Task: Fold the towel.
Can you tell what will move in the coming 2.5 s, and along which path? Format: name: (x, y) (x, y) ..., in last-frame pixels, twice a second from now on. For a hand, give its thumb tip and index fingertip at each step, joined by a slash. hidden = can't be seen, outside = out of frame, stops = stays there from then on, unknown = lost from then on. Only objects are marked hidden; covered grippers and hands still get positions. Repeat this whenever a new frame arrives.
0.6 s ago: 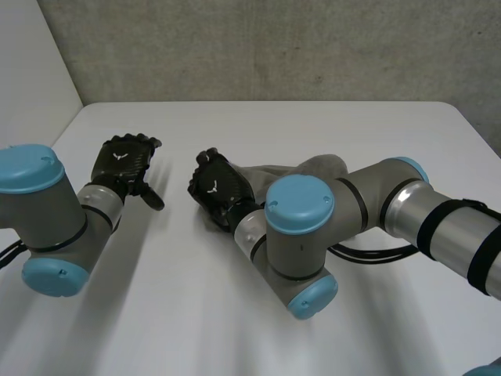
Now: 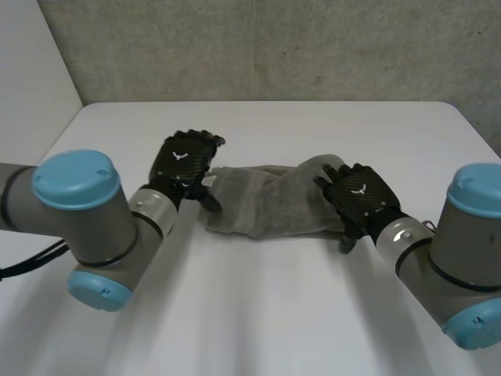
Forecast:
gray towel: (280, 201) (280, 201) (310, 201) (301, 205) (292, 209) (284, 212)
left robot hand: (218, 210)/(222, 142) (225, 228)/(229, 165) (214, 222)/(217, 160) (226, 212)/(227, 147) (238, 201)/(238, 134) (247, 192)/(247, 123)
right robot hand: (344, 250)/(316, 180) (351, 234)/(341, 200) (393, 211)/(395, 190) (364, 206)/(360, 163) (335, 200)/(325, 137) (312, 195)/(297, 115)

